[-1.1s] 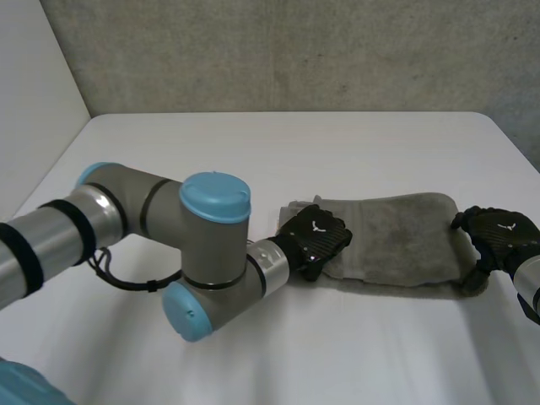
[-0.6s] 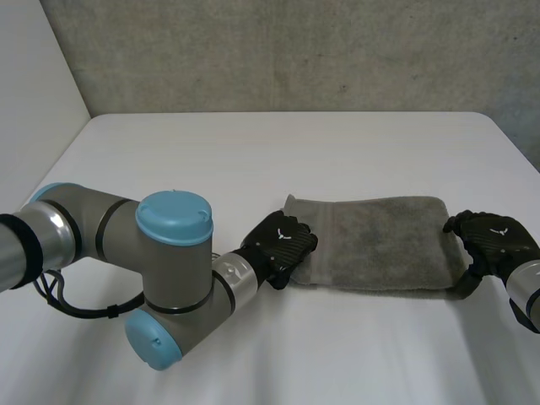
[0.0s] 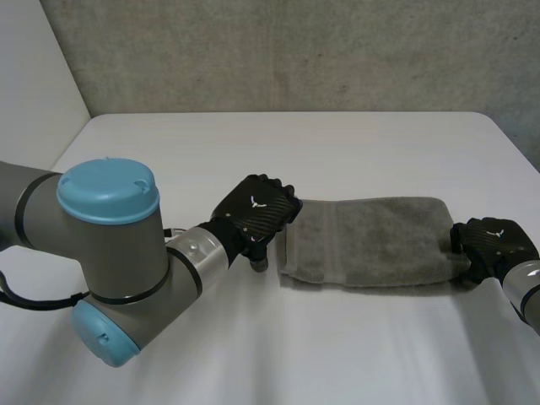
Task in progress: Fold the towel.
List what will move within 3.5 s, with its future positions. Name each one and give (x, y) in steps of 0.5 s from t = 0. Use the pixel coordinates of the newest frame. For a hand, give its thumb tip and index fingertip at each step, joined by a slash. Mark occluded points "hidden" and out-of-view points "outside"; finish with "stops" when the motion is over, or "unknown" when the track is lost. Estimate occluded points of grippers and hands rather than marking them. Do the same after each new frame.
gray towel: (373, 244) (350, 243) (319, 245) stops
left robot hand: (260, 267)/(296, 213) (229, 226)/(256, 170) (231, 205)/(252, 140) (271, 212)/(283, 150) (290, 252)/(294, 194) (247, 216)/(252, 148) (176, 172)/(181, 95) (164, 166)/(165, 85)
right robot hand: (461, 282)/(456, 246) (407, 224)/(389, 192) (291, 275)/(265, 239) (356, 284)/(322, 211) (348, 252)/(327, 187) (392, 204)/(378, 128) (447, 167)/(440, 80) (448, 161)/(440, 73)

